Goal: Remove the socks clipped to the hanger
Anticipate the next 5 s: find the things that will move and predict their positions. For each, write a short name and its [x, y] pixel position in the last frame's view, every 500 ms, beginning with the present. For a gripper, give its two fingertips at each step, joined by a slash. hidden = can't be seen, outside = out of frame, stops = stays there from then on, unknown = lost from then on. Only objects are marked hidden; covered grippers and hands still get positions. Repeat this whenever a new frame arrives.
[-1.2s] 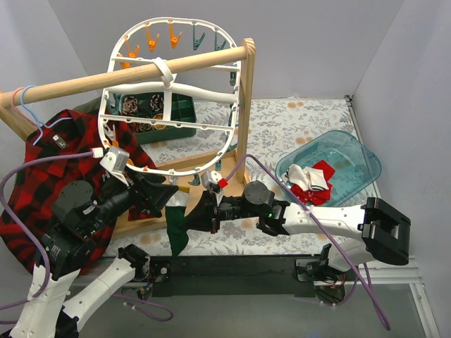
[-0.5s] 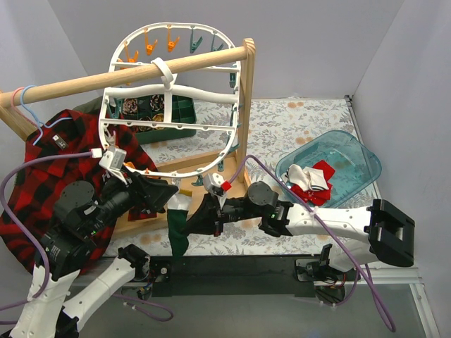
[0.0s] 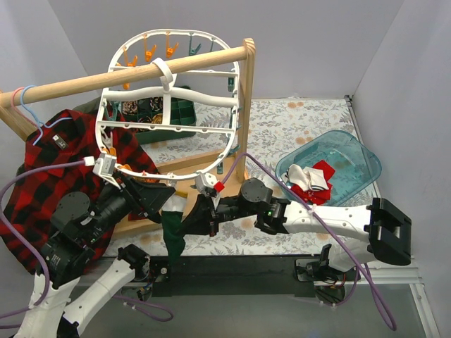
green sock with white and yellow cuff: [174, 225] [172, 227] [176, 229] [197, 224] [270, 179] [311, 174] [306, 187] stops
white oval clip hanger: [168, 104] [168, 104] [167, 104] [166, 104] [166, 107] [166, 110] [166, 112] stops
robot's left gripper: [167, 184]/[174, 187] [169, 180]/[175, 183] [170, 178]/[171, 179] [171, 179]/[172, 180] [174, 183]/[175, 184] [175, 184]/[176, 186] [174, 184]/[175, 186] [173, 184]/[174, 186] [170, 185]/[171, 187] [170, 185]/[170, 187] [156, 195]/[160, 207]
robot's right gripper: [175, 231]/[175, 231] [173, 234]/[173, 234] [173, 236]/[173, 236] [197, 228]/[197, 228] [287, 158]/[287, 158] [302, 165]/[322, 167] [263, 179]/[279, 171] [193, 222]/[202, 203] [146, 221]/[152, 196] [134, 217]/[137, 204] [138, 223]/[138, 223]

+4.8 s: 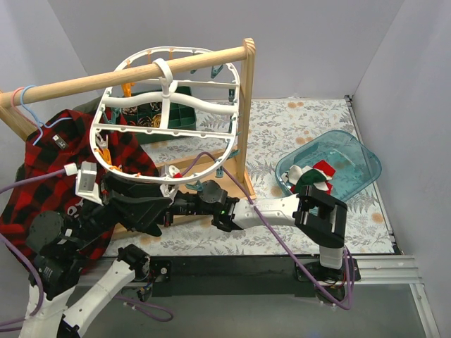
green snowman sock with yellow dots: hidden [149, 218] [155, 223] [156, 224] [156, 224] [169, 230] [185, 238] [243, 201] [305, 180] [310, 182] [307, 189]
white oval clip hanger: [165, 114] [169, 112] [171, 111] [172, 111] [171, 113] [170, 114] [169, 114] [175, 113] [172, 113] [168, 115] [174, 108]
robot's left gripper: [166, 187]/[170, 197] [115, 198]/[120, 205] [132, 188]/[140, 189] [141, 181]/[149, 181] [142, 177]/[149, 178] [140, 177]/[142, 177] [139, 178]/[142, 179] [117, 198]/[126, 204] [165, 183]/[170, 204] [201, 170]/[195, 194] [173, 182]/[170, 215]
robot's right gripper: [134, 216]/[134, 216] [149, 232]/[149, 232] [154, 240]/[154, 240] [156, 240]/[156, 240] [156, 241]/[156, 241] [158, 241]/[158, 241] [176, 237]/[176, 237] [235, 196]/[235, 196] [305, 159]/[305, 159] [301, 172]/[323, 177] [280, 171]/[305, 169]

